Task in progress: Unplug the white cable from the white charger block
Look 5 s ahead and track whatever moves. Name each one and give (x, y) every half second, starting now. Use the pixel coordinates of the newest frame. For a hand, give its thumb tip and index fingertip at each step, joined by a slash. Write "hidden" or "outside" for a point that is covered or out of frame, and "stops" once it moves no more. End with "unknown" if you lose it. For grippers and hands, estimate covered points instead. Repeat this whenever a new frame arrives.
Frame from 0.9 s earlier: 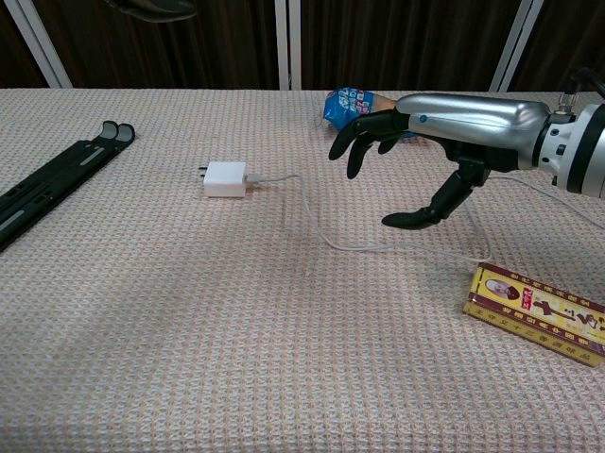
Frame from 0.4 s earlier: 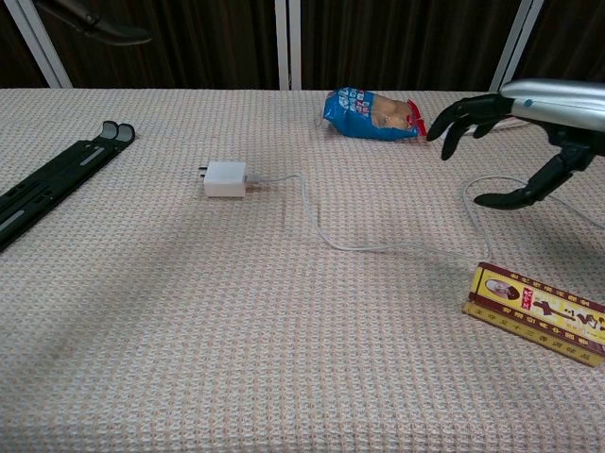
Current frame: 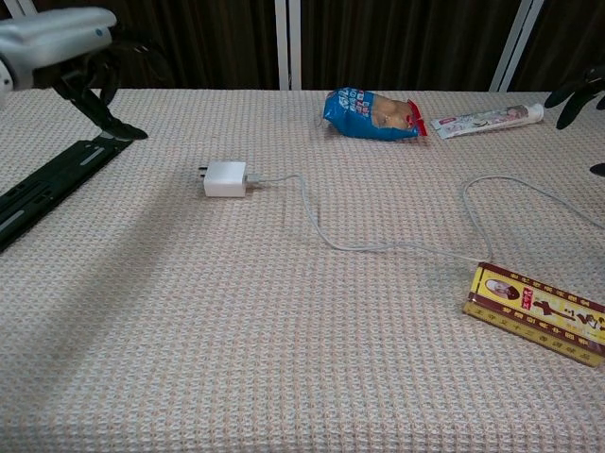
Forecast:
white charger block: (224, 179) (224, 179) (230, 174) (230, 172) (233, 163) (249, 128) (277, 101) (299, 92) (309, 87) (310, 85) (288, 94)
white cable: (427, 217) (427, 217) (428, 216) (428, 216) (429, 212) (435, 199) (446, 190) (455, 187) (458, 185) (458, 188) (462, 189)
left robot hand: (147, 136)/(168, 78) (206, 196)/(229, 145) (216, 183)/(232, 140) (223, 184)/(235, 153) (230, 176)/(238, 148) (245, 144)/(251, 109) (273, 119)/(279, 80) (295, 109)/(301, 70) (304, 104)/(309, 65) (305, 103)/(310, 62) (282, 110)/(286, 71)
right robot hand: (590, 170)/(545, 107) (603, 151)/(585, 110) (603, 146)/(583, 93) (603, 155)/(586, 100) (603, 147)/(573, 93) (527, 112)/(502, 63) (399, 95)/(395, 53) (341, 97)/(349, 63) (334, 97)/(346, 72) (334, 98)/(344, 80) (350, 100)/(359, 86)

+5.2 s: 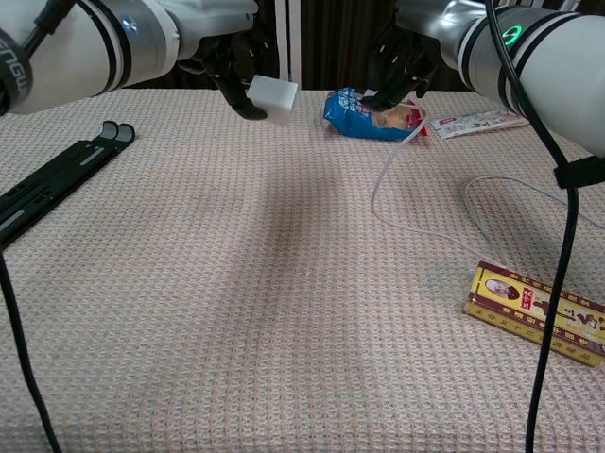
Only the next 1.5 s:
white charger block: (272, 100) (221, 157) (213, 169) (212, 170)
white cable: (465, 190) (467, 195) (461, 205) (457, 211)
left robot hand: (266, 116)/(269, 77) (216, 170)/(225, 141) (134, 133)/(150, 85) outside
right robot hand: (361, 102)/(370, 88) (376, 119)/(386, 105) (399, 111)/(401, 85) outside

